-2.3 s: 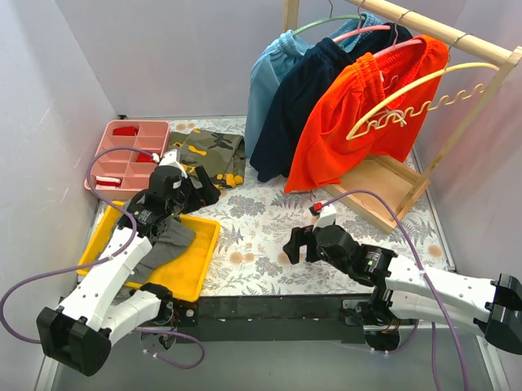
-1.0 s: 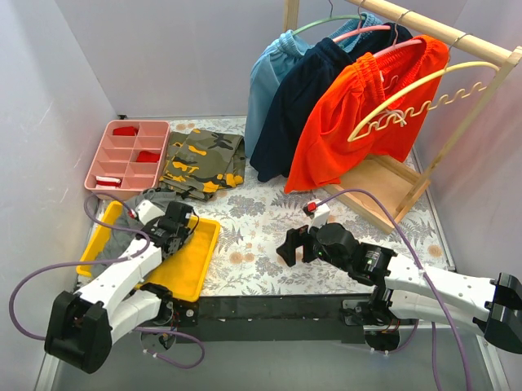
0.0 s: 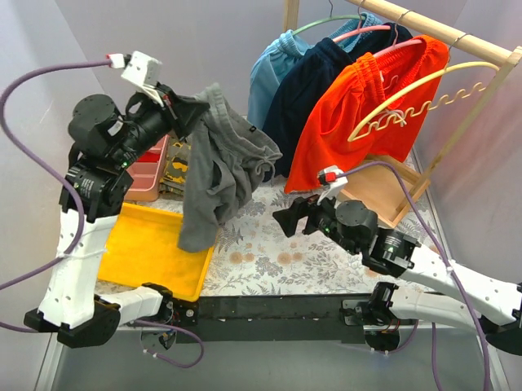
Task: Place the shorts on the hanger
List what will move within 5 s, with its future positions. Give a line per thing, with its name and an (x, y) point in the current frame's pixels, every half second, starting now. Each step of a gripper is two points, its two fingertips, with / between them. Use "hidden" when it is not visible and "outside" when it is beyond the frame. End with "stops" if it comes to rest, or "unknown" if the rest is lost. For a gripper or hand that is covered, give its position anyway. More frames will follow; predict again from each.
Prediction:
gray shorts: (224, 165) (230, 212) (227, 221) (232, 218) (248, 208) (274, 214) (287, 230) (288, 229) (288, 227) (285, 219) (297, 204)
robot's left gripper: (206, 102)/(208, 103) (212, 213)/(213, 214) (204, 227)/(205, 228) (201, 225)/(203, 226) (213, 187)/(215, 188) (232, 202)/(242, 205) (235, 239)/(251, 239) (240, 272)/(255, 272) (236, 247)/(251, 244) (238, 214)/(240, 214) (253, 149)/(256, 149)
robot's right gripper: (275, 211)/(299, 201) (284, 223)/(308, 214) (258, 235)/(279, 222) (259, 216)/(259, 216) (303, 162)/(303, 162) (317, 170)/(317, 170) (322, 197)/(322, 197) (322, 197)/(322, 197) (325, 199)/(325, 199) (334, 203)/(334, 203) (393, 162)/(393, 162)

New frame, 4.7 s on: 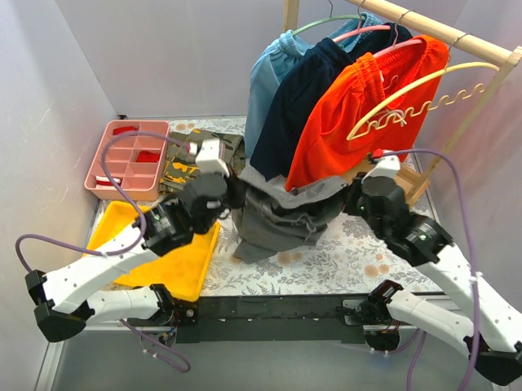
gray shorts: (283, 213) (309, 196) (297, 233) stops
yellow hanger: (423, 93) (423, 93) (423, 93) (423, 93) (423, 93) (424, 93) (427, 93) (432, 92) (429, 89) (426, 82) (423, 76)
robot's left gripper: (245, 183)/(247, 182) (244, 161)/(246, 161) (243, 227)/(245, 227) (245, 222)/(255, 222) (257, 169)/(277, 174) (340, 123)/(355, 137) (357, 118)/(373, 133) (373, 131)/(384, 141) (381, 126)/(385, 128) (380, 123)/(383, 126) (376, 117)/(379, 120)
robot's right gripper: (344, 191)/(344, 191) (386, 168)/(386, 168) (334, 220)/(336, 220) (322, 204)/(343, 205) (329, 210)/(350, 211) (323, 226)/(344, 226) stops

